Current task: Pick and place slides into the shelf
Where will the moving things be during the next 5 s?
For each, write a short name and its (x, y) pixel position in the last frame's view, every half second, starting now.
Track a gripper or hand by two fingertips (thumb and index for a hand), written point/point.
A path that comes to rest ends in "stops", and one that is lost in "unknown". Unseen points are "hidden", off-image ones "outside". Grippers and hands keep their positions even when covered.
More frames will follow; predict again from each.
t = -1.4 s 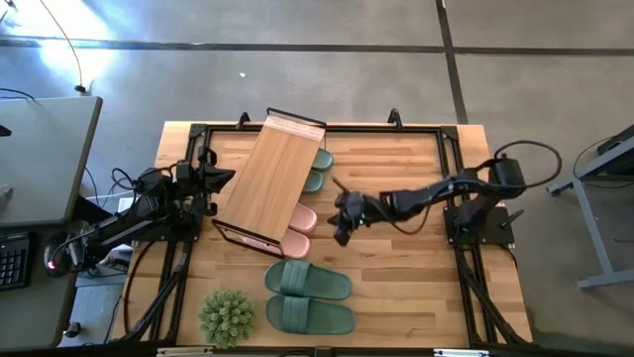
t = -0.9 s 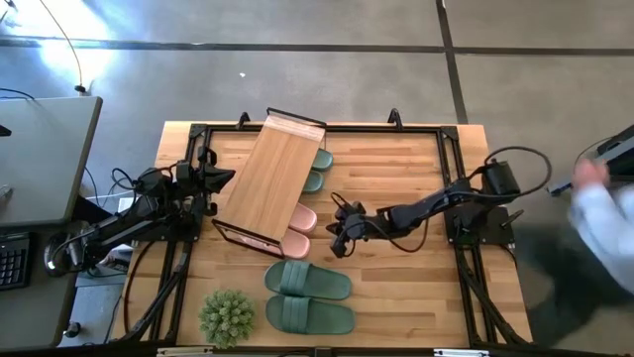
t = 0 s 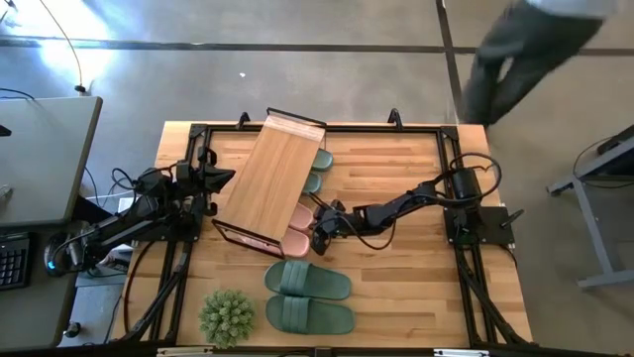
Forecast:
human hand: outside outside outside outside outside outside outside outside outside (557, 26)/(560, 34) (566, 36)/(569, 44)
robot's left gripper: (235, 173)/(235, 173) (235, 173)/(235, 173) (235, 173)/(235, 173) (235, 173)/(235, 173) (235, 173)/(235, 173) (236, 174)/(236, 174) (237, 171)/(237, 171) (226, 181)/(226, 181) (230, 188)/(230, 188) stops
robot's right gripper: (309, 226)/(309, 226) (313, 215)/(313, 215) (313, 211)/(313, 211) (317, 233)/(317, 233) (313, 249)/(313, 249) (310, 248)/(310, 248) (310, 247)/(310, 247) (310, 248)/(310, 248) (311, 249)/(311, 249) (310, 248)/(310, 248) (302, 248)/(302, 248)

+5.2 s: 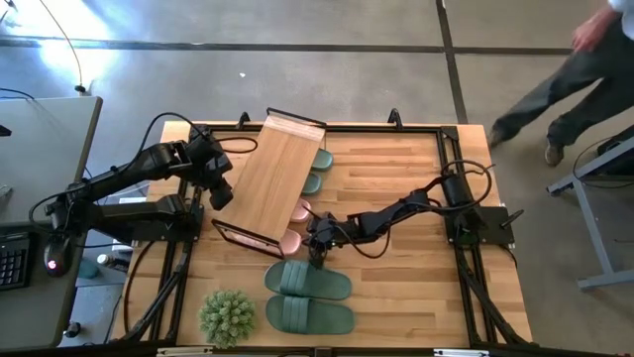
green slide: (307, 281) (307, 281) (307, 281) (307, 281) (307, 281) (307, 281) (307, 281) (307, 281) (315, 278) (327, 274) (357, 241)
human hand: (573, 43)/(576, 52) (566, 109)/(572, 118) (559, 175)/(569, 184) outside outside outside outside outside outside outside outside
robot's left gripper: (232, 189)/(232, 189) (231, 188)/(231, 188) (226, 182)/(226, 182) (221, 170)/(221, 170) stops
robot's right gripper: (303, 244)/(303, 244) (305, 245)/(305, 245) (314, 237)/(314, 237) (337, 224)/(337, 224) (350, 253)/(350, 253) (356, 283)/(360, 282) (324, 292)/(331, 291) (297, 273)/(303, 275) (297, 274)/(301, 275) (312, 276)/(312, 275) (356, 243)/(356, 243)

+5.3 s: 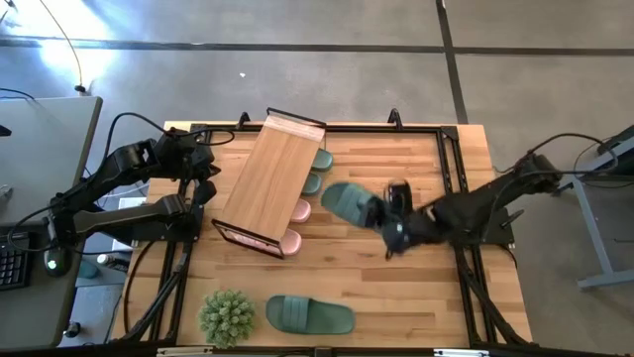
green slide: (365, 210) (326, 150) (288, 144) (291, 141) (293, 137) (289, 138) (291, 132) stops
robot's right gripper: (359, 206)/(359, 206) (325, 146)/(325, 146) (287, 137)/(287, 137) (278, 150)/(278, 150) (285, 130)/(285, 130) (291, 123)/(291, 123) (288, 121)/(288, 121) (291, 119)/(291, 119) stops

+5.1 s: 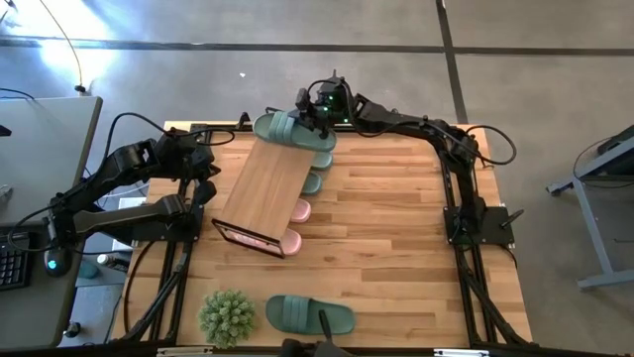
robot's right gripper: (289, 115)/(292, 119) (290, 114)/(293, 118) (293, 110)/(297, 113) (293, 115)/(297, 118) (290, 145)/(292, 140) (278, 153)/(279, 151) (279, 146)/(279, 146) (281, 139)/(281, 139) (274, 141)/(274, 141) (272, 134)/(272, 134) (311, 186)/(311, 186)

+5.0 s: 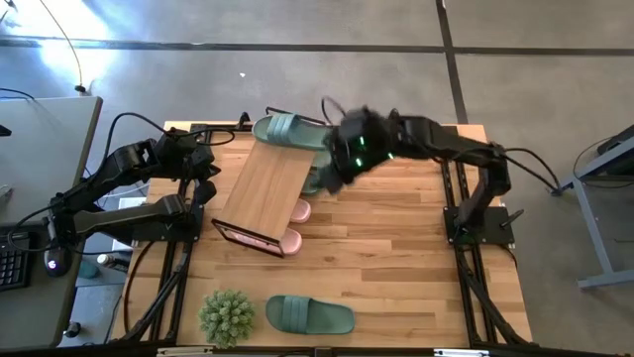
green slide: (310, 315) (310, 315) (310, 315) (310, 315) (310, 315) (310, 315) (310, 315) (307, 314) (306, 313) (327, 309) (331, 228)
robot's right gripper: (311, 186)/(311, 186) (356, 259)/(356, 259) (371, 313)/(371, 313) (341, 321)/(348, 317) (313, 328)/(322, 322) (303, 327)/(312, 322) (298, 325)/(307, 321) (287, 323)/(296, 321) (292, 317)/(293, 317) (311, 316)/(311, 316) (319, 244)/(319, 244)

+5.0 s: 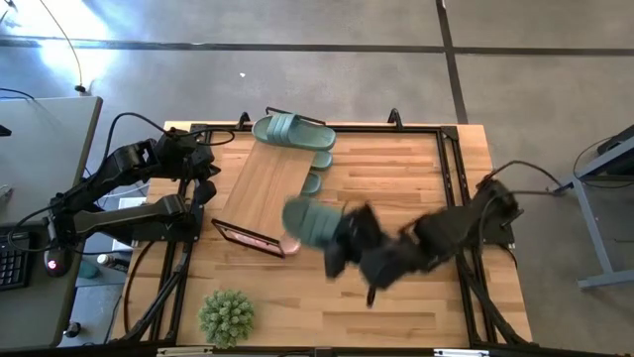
green slide: (331, 228) (315, 184) (299, 152) (286, 162) (285, 158) stops
robot's right gripper: (319, 244)/(319, 244) (304, 143)/(304, 143) (280, 152)/(280, 152) (268, 164)/(268, 164) (270, 153)/(270, 153) (267, 155)/(267, 155) (267, 154)/(268, 154) (267, 153)/(271, 154) (266, 151)/(272, 152) (279, 148)/(286, 150) (293, 154)/(300, 154)

